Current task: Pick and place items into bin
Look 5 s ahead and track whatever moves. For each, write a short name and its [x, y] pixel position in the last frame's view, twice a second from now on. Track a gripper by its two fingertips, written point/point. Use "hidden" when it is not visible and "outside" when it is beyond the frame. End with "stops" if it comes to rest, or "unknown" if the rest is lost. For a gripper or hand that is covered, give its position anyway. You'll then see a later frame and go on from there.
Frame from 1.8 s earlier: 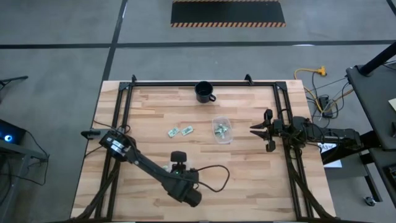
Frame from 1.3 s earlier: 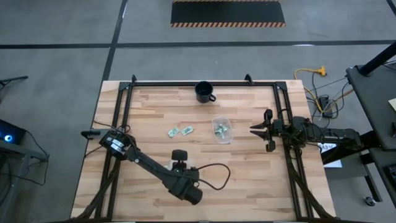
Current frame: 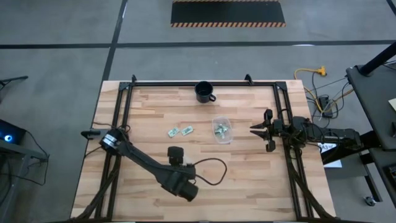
robot's left gripper: [179, 161]/[179, 167] [174, 161]/[175, 168] [166, 162]/[168, 168] [165, 165]/[168, 170] [166, 167]/[168, 172] [166, 168]/[169, 173] [167, 171]/[168, 174] [167, 174]/[167, 174] [167, 177]/[167, 177] [168, 176]/[168, 176] [176, 182]/[176, 182]

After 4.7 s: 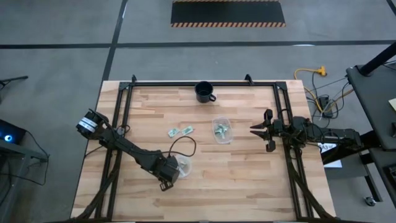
robot's left gripper: [168, 176]/[168, 176] [180, 187]/[180, 187] [182, 185]/[182, 185] [183, 173]/[183, 173] [181, 166]/[181, 166] [179, 164]/[179, 164] [179, 164]/[179, 164] [179, 161]/[179, 165] [182, 153]/[183, 157] [190, 137]/[192, 142] [176, 118]/[179, 121]

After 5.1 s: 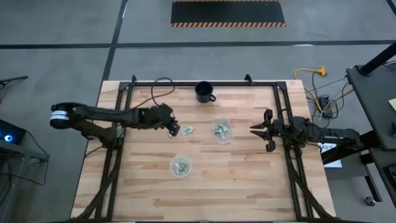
robot's left gripper: [176, 117]/[179, 120] [179, 117]/[181, 120] [180, 123]/[180, 127] [188, 124]/[187, 128] [192, 122]/[190, 130] [190, 124]/[191, 132] [190, 127]/[190, 135] [191, 128]/[191, 134] [191, 132]/[191, 132] [189, 131]/[189, 131] [184, 141]/[184, 141]

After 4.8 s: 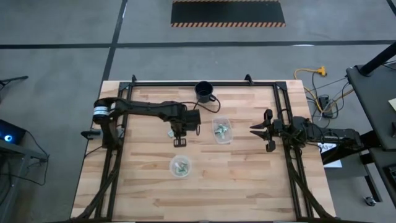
robot's left gripper: [184, 132]/[184, 132] [182, 157]/[182, 157] [181, 167]/[181, 167] [181, 167]/[181, 167] [182, 164]/[181, 169] [184, 156]/[183, 161] [182, 138]/[182, 143] [179, 126]/[180, 131] [178, 125]/[179, 129] [178, 128]/[180, 132] [180, 130]/[181, 132]

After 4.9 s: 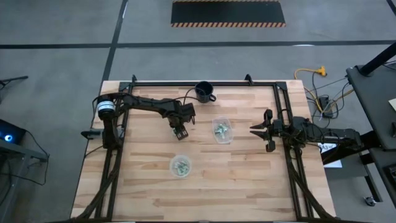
robot's left gripper: [179, 129]/[181, 133] [180, 132]/[180, 132] [181, 135]/[181, 135] [178, 146]/[178, 146] [178, 155]/[178, 155] [182, 164]/[182, 164] [184, 168]/[184, 168] [184, 167]/[184, 170] [184, 166]/[183, 170] [198, 170]/[197, 174] [205, 162]/[203, 166]

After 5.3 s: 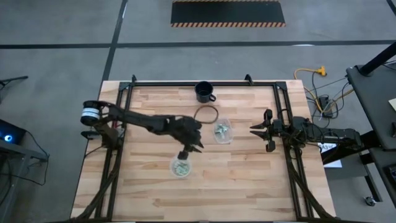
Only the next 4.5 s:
robot's left gripper: [205, 147]/[204, 151] [190, 133]/[190, 137] [176, 130]/[175, 135] [168, 127]/[168, 131] [161, 128]/[161, 132] [152, 126]/[152, 131] [155, 129]/[155, 133] [157, 130]/[156, 134] stops

